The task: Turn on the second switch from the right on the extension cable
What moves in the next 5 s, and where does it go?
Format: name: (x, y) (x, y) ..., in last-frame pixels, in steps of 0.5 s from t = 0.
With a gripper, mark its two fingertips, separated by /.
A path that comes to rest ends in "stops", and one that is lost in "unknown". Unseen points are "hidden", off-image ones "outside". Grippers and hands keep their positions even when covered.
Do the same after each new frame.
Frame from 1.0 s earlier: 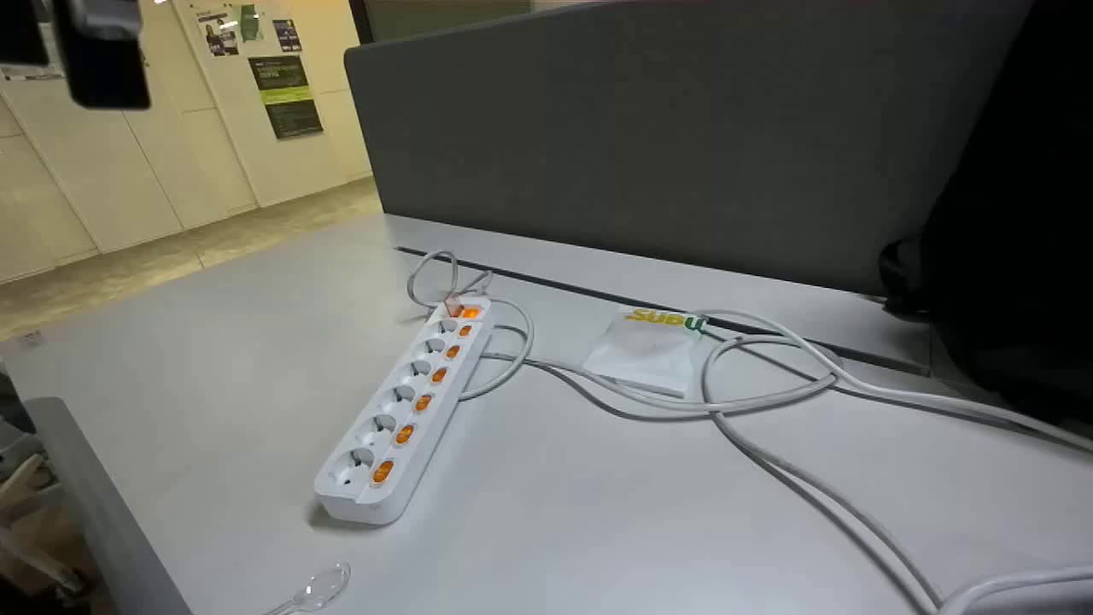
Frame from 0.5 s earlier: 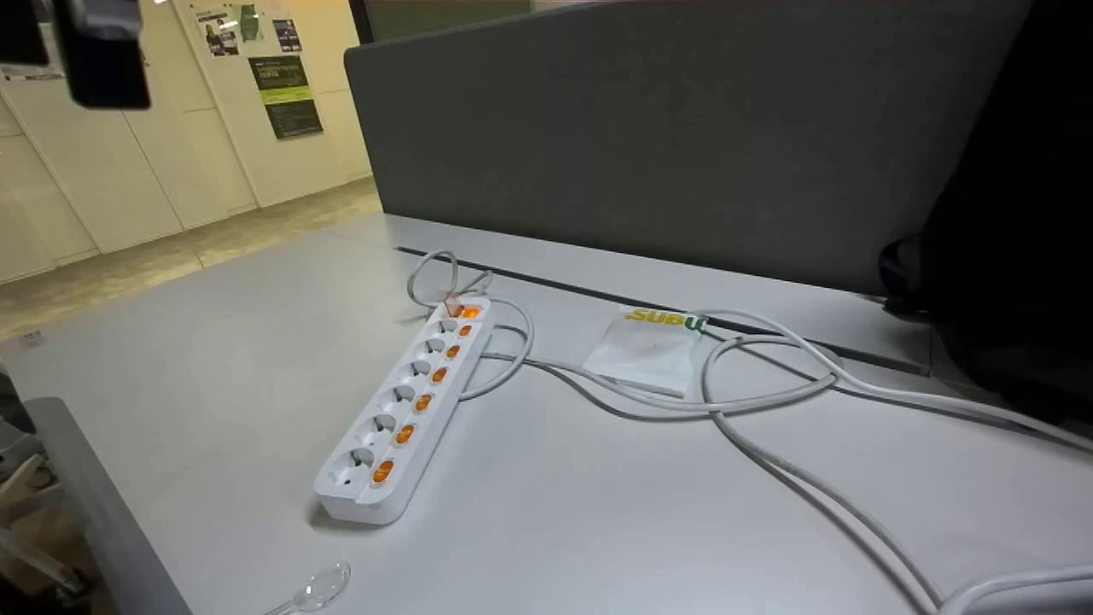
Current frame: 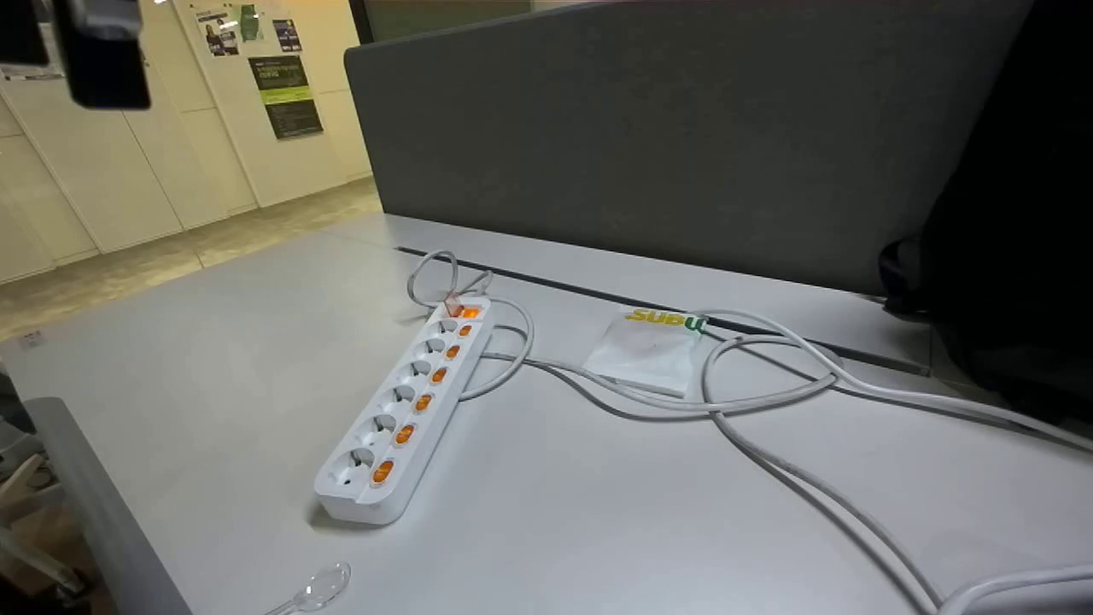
black robot gripper: (20, 61)/(113, 106) (126, 149)/(201, 180) (232, 236)/(288, 255) (314, 309)/(352, 316) (304, 322)/(321, 327) (309, 347)/(317, 352) (336, 374)/(342, 379) (372, 396)/(379, 401) (391, 413)/(398, 419) (393, 426)/(400, 431) (395, 434)/(402, 439)

